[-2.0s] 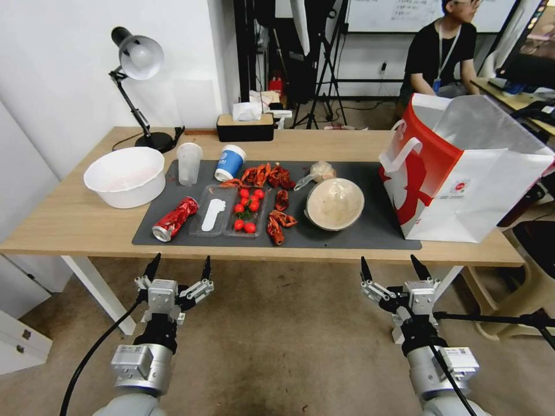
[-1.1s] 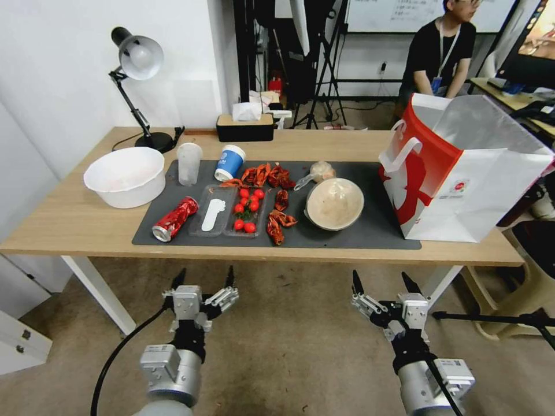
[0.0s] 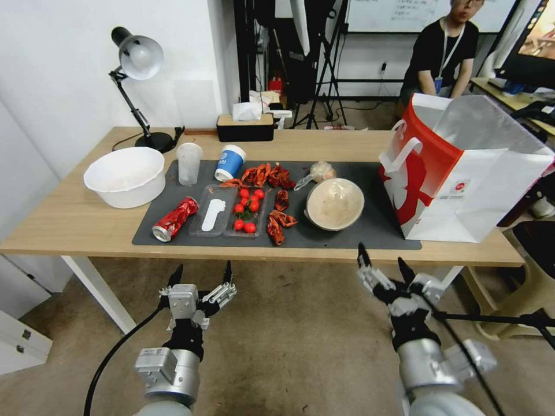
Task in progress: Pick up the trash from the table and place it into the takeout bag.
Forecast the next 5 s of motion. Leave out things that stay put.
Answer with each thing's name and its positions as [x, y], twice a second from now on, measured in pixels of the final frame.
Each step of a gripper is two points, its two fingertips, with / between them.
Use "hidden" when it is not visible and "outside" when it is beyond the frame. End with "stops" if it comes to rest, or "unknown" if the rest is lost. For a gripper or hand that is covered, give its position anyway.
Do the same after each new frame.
beige paper bowl: [335, 205] [335, 205] [335, 205] [331, 204] [325, 204] [356, 167] [447, 89] [490, 89] [473, 132] hidden hidden
robot's left gripper: [184, 266]/[229, 262] [193, 263]/[237, 261] [188, 263]/[232, 261] [190, 264]/[234, 261] [190, 265]/[233, 263] [192, 266]/[235, 264] [194, 272]/[237, 269] [195, 273]/[238, 270] [196, 272]/[239, 269] [191, 268]/[234, 265] [190, 268]/[233, 265]
robot's right gripper: [399, 255]/[364, 240] [381, 244]/[365, 217] [349, 232]/[334, 206] [342, 228]/[334, 209] [345, 221]/[343, 215] [394, 175]/[394, 175] [496, 97]/[495, 97] outside outside/[519, 90] outside/[492, 101] [491, 141]/[440, 136]

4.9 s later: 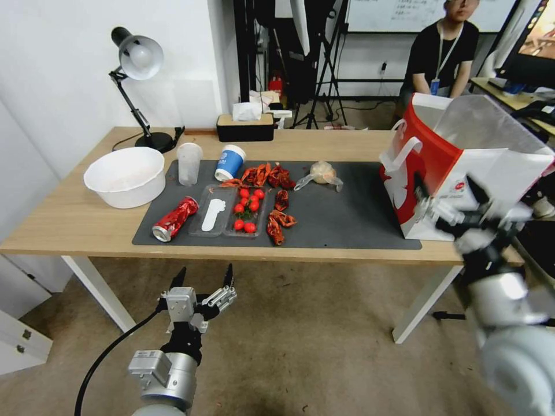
robot's left gripper: [190, 268]/[233, 265] [188, 266]/[232, 263] [193, 262]/[235, 260] [185, 261]/[228, 258] [187, 261]/[230, 259] [182, 263]/[226, 260] [178, 266]/[222, 261] [178, 266]/[221, 262] [184, 269]/[228, 265] [181, 267]/[224, 263] [177, 264]/[221, 260]
robot's right gripper: [501, 130]/[450, 125] [454, 207]/[406, 205] [429, 265]/[386, 261] [414, 254]/[373, 251] [397, 229]/[357, 230] [377, 186]/[342, 189] [362, 165]/[331, 168] [350, 162]/[320, 164] [351, 167]/[322, 169] [341, 165]/[313, 165] [341, 159]/[313, 161]

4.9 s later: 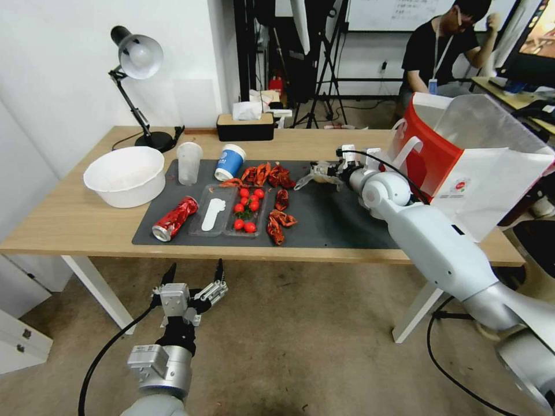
small plastic bag with food scraps: [321, 174] [321, 174] [321, 174] [323, 173] [325, 171] [340, 157] [411, 125] [483, 92] hidden hidden hidden
robot's right gripper: [339, 160]/[311, 162] [339, 160]/[312, 162] [337, 165]/[313, 166] [329, 170]/[319, 171] [326, 171]/[324, 171] [329, 153]/[327, 154] [392, 89]/[389, 89] [509, 81]/[506, 81] [513, 101]/[480, 102] [513, 100]/[458, 101] [458, 97]/[408, 101]

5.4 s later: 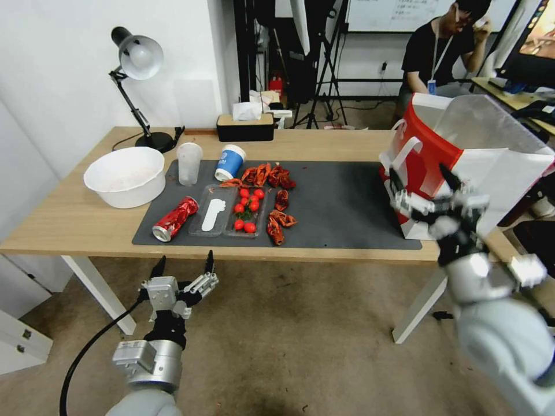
crushed red soda can: [175, 218] [175, 218] [175, 218] [175, 218] [175, 218] [175, 218] [175, 218] [175, 218] [174, 217] [172, 214] [173, 200]
robot's left gripper: [166, 257]/[211, 251] [155, 249]/[199, 243] [147, 243]/[191, 237] [149, 244]/[192, 237] [143, 225]/[186, 226] [150, 203]/[188, 216] [157, 201]/[189, 218] [161, 217]/[191, 230] [164, 222]/[187, 230] [168, 222]/[183, 226] [166, 213]/[181, 217]
robot's right gripper: [442, 164]/[393, 168] [437, 238]/[392, 239] [427, 263]/[386, 262] [425, 271]/[386, 269] [412, 271]/[374, 270] [399, 268]/[362, 270] [400, 271]/[363, 273] [401, 273]/[364, 275] [401, 275]/[365, 276] [400, 277]/[363, 278] [398, 278]/[361, 280]

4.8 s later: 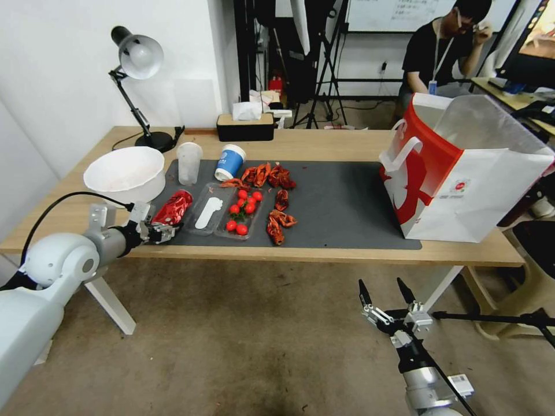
crushed red soda can: [171, 213] [176, 181] [234, 117] [349, 83] [436, 81] [457, 84] [457, 119] [460, 139] hidden hidden hidden
robot's left gripper: [167, 219]/[182, 223] [176, 185]/[191, 190] [240, 124]/[253, 132] [338, 98]/[353, 106] [426, 91]/[444, 100] [450, 98]/[464, 114] [438, 107]/[446, 126] [432, 88]/[451, 124] [420, 80]/[445, 115] [351, 83]/[384, 103] [226, 151]/[259, 163]
robot's right gripper: [399, 278]/[362, 280] [398, 278]/[361, 280] [404, 280]/[365, 281] [408, 285]/[369, 285] [411, 290]/[372, 289] [413, 291]/[374, 290] [413, 290]/[374, 289] [413, 290]/[374, 288] [413, 289]/[374, 287] [411, 289]/[372, 288] [403, 289]/[365, 288]

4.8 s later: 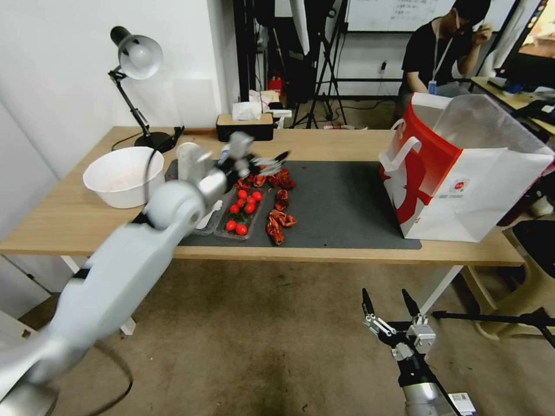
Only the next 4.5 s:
blue and white paper cup: [230, 163] [230, 163] [230, 163] [230, 163] [230, 163] [230, 163] [230, 163] [231, 160] [258, 116] [367, 76]
robot's left gripper: [267, 130]/[298, 146] [185, 188]/[222, 197] [167, 193]/[205, 198] [177, 186]/[213, 191] [180, 163]/[214, 166] [215, 148]/[246, 152] [216, 158]/[245, 163] [224, 162]/[240, 164] [234, 151]/[236, 151] [356, 76]/[357, 76]
robot's right gripper: [405, 290]/[367, 289] [403, 289]/[364, 289] [403, 292]/[364, 291] [404, 292]/[366, 291] [405, 292]/[366, 292] [411, 295]/[371, 294] [415, 295]/[375, 294] [416, 296]/[376, 294] stops

